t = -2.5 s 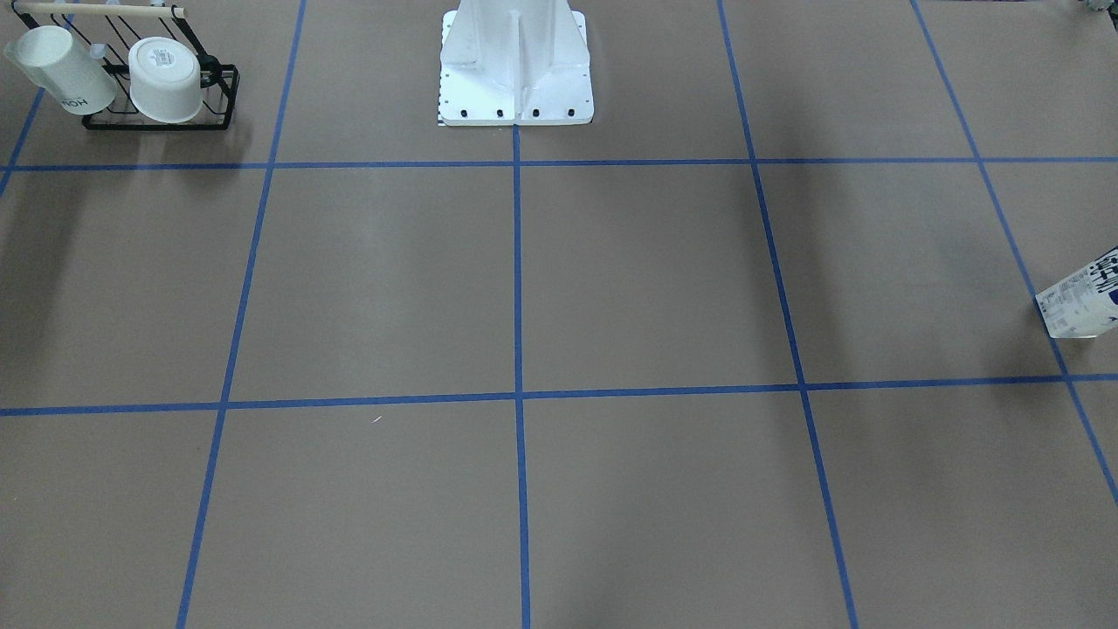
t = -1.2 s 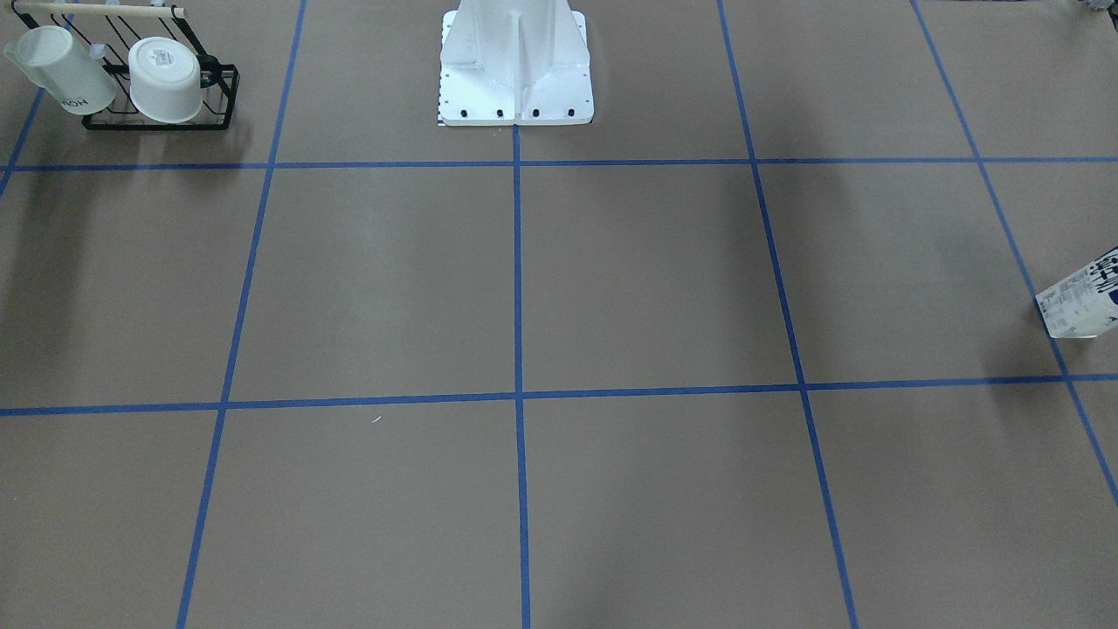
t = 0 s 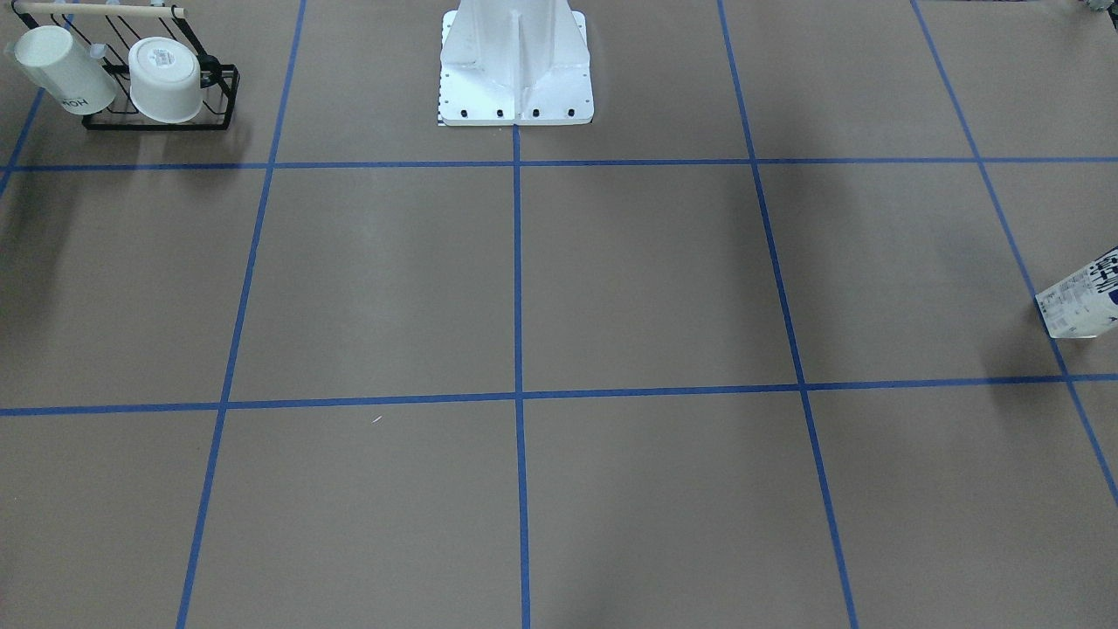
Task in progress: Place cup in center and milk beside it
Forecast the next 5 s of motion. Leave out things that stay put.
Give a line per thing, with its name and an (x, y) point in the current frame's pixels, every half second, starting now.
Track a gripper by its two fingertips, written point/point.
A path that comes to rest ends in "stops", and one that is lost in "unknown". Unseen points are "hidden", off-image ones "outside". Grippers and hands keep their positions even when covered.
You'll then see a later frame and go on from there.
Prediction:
white mug: hidden hidden hidden hidden hidden (282, 331) (431, 294) (511, 262) stops
left gripper: outside outside outside outside outside (293, 306)/(305, 303) (449, 273)/(461, 274) (534, 250)/(547, 251) (529, 252)/(562, 250) (524, 253)/(577, 248) (301, 333)/(380, 311)

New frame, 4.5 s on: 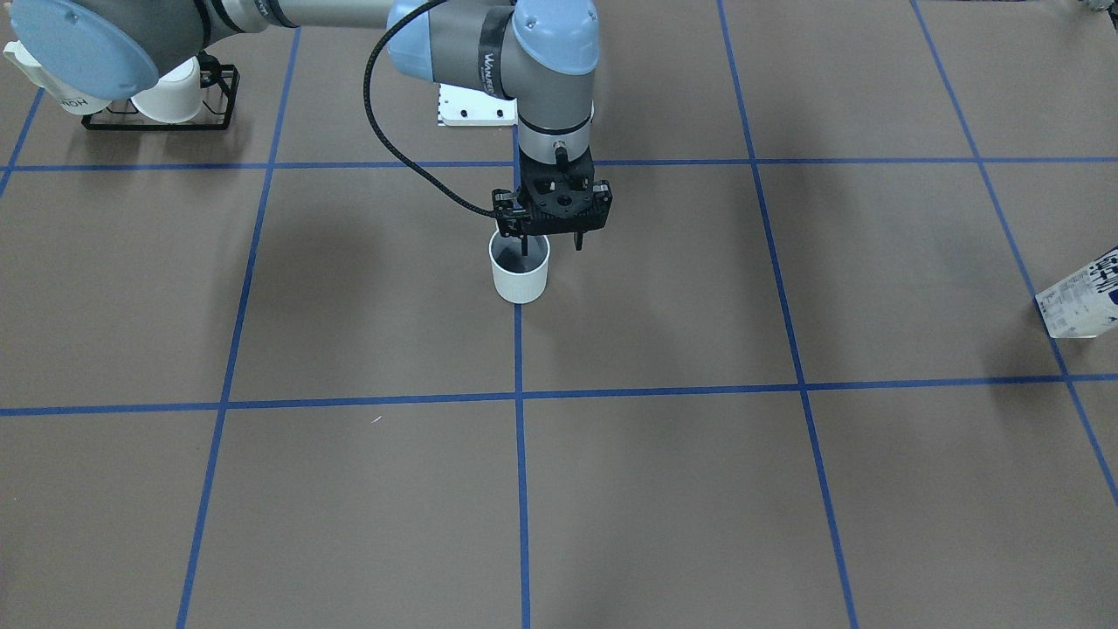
blue and white milk carton: (1097, 292) (1097, 292) (1097, 292) (1097, 292) (1097, 292) (1097, 292) (1096, 292) (1094, 291) (1092, 290) (1013, 278) (911, 261)
left gripper: (524, 253)/(578, 248) (287, 338)/(368, 314) (68, 416)/(175, 376) outside outside outside outside outside outside outside outside

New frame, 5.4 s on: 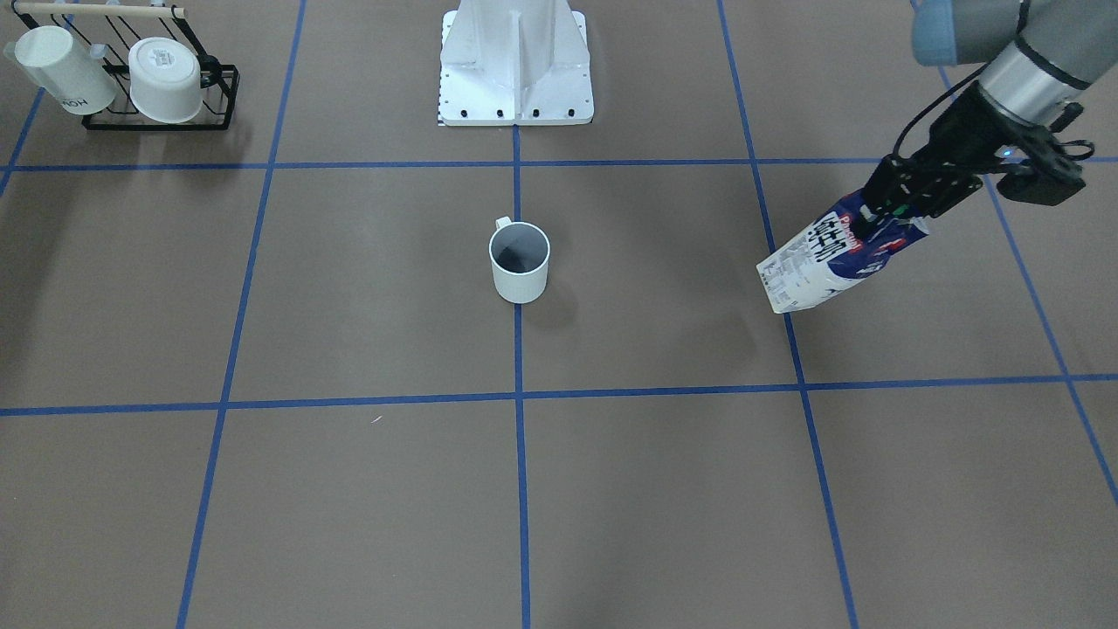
blue and white milk carton: (838, 250) (753, 247) (668, 245) (601, 242) (588, 239) stops
right gripper: (860, 232)/(905, 222) (761, 229)/(807, 219) (662, 226)/(710, 216) (585, 222)/(635, 212) (573, 217)/(627, 209) (563, 202)/(628, 201) (663, 208)/(739, 214) (867, 238)/(949, 251) (1006, 259)/(1094, 276) outside outside

